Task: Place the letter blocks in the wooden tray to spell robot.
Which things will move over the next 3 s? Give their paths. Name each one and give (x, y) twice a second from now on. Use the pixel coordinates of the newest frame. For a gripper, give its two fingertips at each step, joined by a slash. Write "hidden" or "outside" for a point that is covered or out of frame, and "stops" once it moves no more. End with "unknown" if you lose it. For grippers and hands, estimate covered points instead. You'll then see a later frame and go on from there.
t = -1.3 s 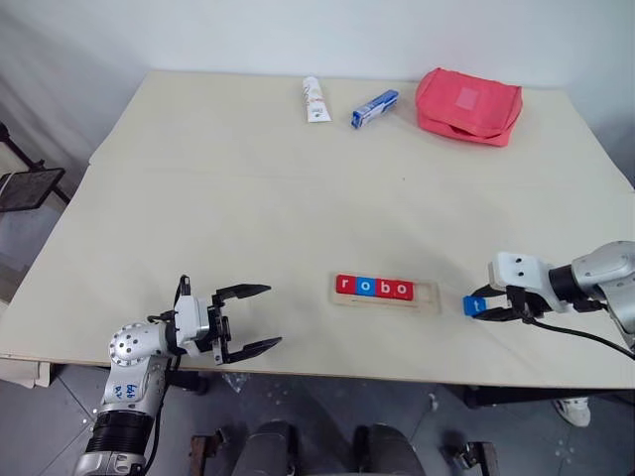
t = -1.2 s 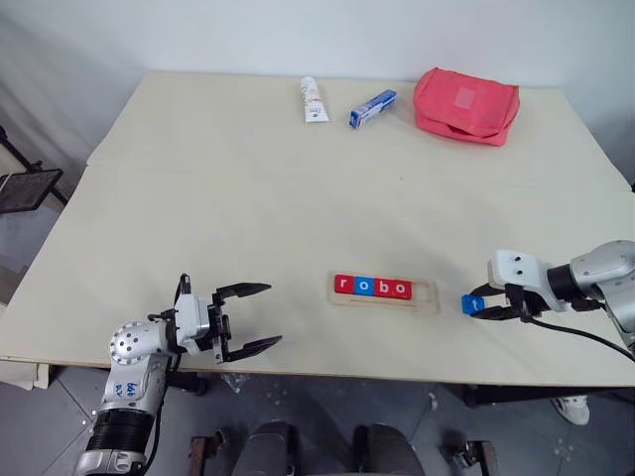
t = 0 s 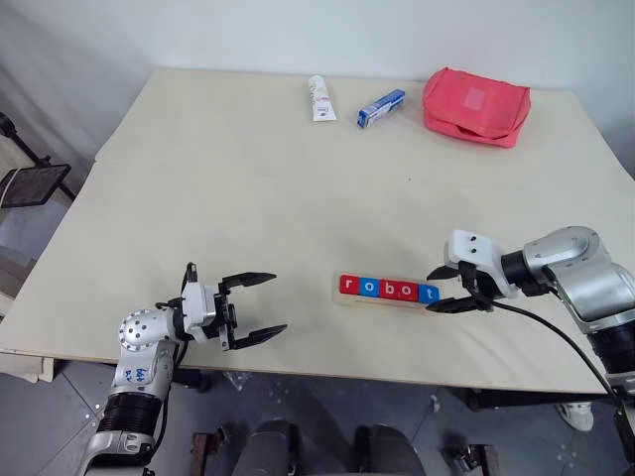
left gripper: (277, 276)/(288, 325) (277, 274)/(288, 323) (281, 271)/(291, 320) (279, 273)/(289, 322) (269, 260)/(283, 306) (250, 237)/(268, 279) (244, 241)/(257, 283)
right gripper: (427, 278)/(426, 307) (432, 280)/(429, 314) (434, 303)/(433, 308) (434, 292)/(434, 296) (447, 288)/(446, 310) (476, 293)/(473, 340) (495, 290)/(490, 334)

